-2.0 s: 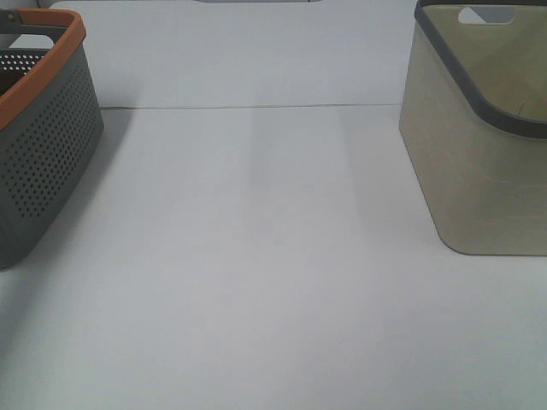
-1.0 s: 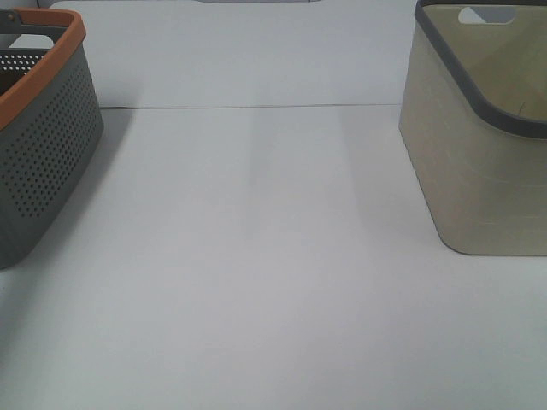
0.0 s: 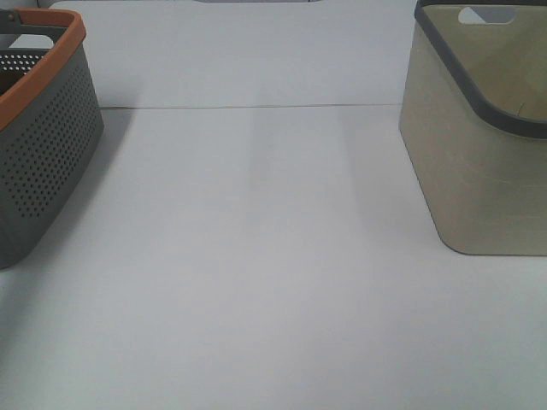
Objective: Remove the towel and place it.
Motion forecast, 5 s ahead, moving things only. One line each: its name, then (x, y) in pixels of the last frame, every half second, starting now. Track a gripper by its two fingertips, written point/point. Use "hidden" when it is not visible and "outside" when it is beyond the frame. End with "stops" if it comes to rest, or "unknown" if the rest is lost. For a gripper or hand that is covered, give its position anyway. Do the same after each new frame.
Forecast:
dark gray towel: hidden hidden (6, 70) (18, 50) (31, 29) (82, 34) (159, 55) (237, 75) (249, 77) (256, 77) (256, 72)
right gripper: outside outside outside outside outside outside outside (362, 53)/(362, 39) (320, 86)/(323, 73) (276, 122)/(280, 109) (276, 119)/(280, 106)

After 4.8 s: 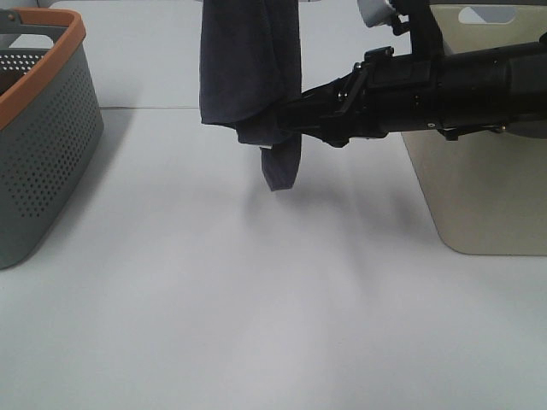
dark gray towel: (253, 73) (260, 71) (260, 72) (256, 75) (254, 73) (251, 71) (253, 71) (252, 69) (251, 72) (250, 91) (254, 95)
right gripper: (276, 120)/(279, 107) (275, 118)/(280, 105) (273, 111)/(277, 99) (270, 102)/(273, 92) (262, 94)/(271, 80) (254, 86)/(269, 69) (245, 103)/(264, 84) (240, 92)/(261, 75) (244, 86)/(261, 73) (259, 108)/(263, 96) outside

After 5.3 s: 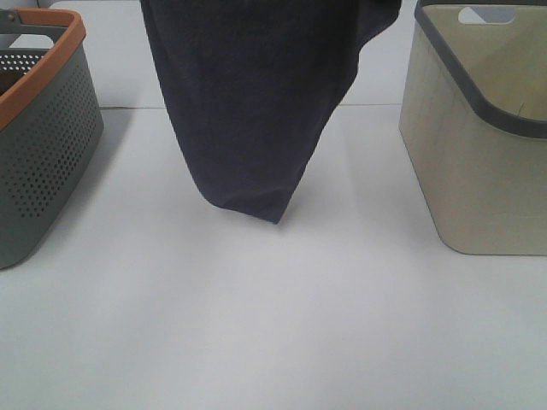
dark gray towel: (259, 84) (270, 68) (266, 76) (269, 49) (272, 100) (275, 131) (277, 149) (278, 166) (279, 179) (279, 192) (281, 201)
beige bin with gray rim: (485, 126) (485, 126) (485, 126) (485, 126) (485, 126) (476, 118) (464, 107) (452, 96) (454, 91) (460, 87) (462, 85)
left gripper: outside outside outside outside (163, 107)/(163, 101) (163, 132)/(163, 126) (163, 166)/(163, 159) (163, 201)/(163, 193) (160, 230)/(160, 222) (156, 257)/(156, 249) (160, 234)/(160, 225)
right gripper: outside outside outside outside (366, 125)/(364, 117) (371, 144)/(369, 137) (377, 171)/(376, 163) (384, 197)/(382, 190) (389, 222)/(387, 215) (393, 246)/(391, 240) (394, 243)/(391, 232)

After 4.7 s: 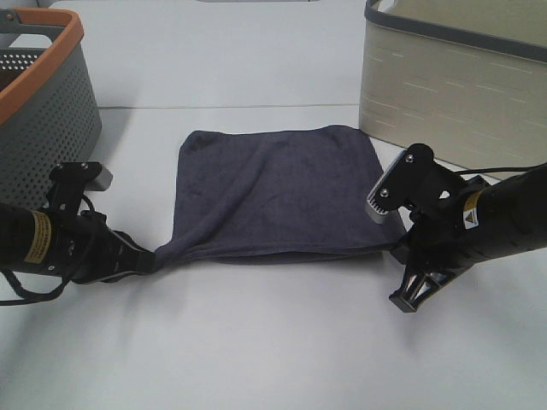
dark gray towel: (279, 196) (283, 204) (287, 211) (290, 217) stops
left gripper: (155, 266)/(155, 258) (162, 217)/(162, 209) (169, 168)/(169, 160) (175, 128)/(175, 120) outside outside outside outside outside outside outside
right gripper: (394, 255)/(392, 248) (394, 237)/(390, 224) (395, 219)/(389, 200) (395, 205)/(387, 181) outside outside outside outside outside outside outside

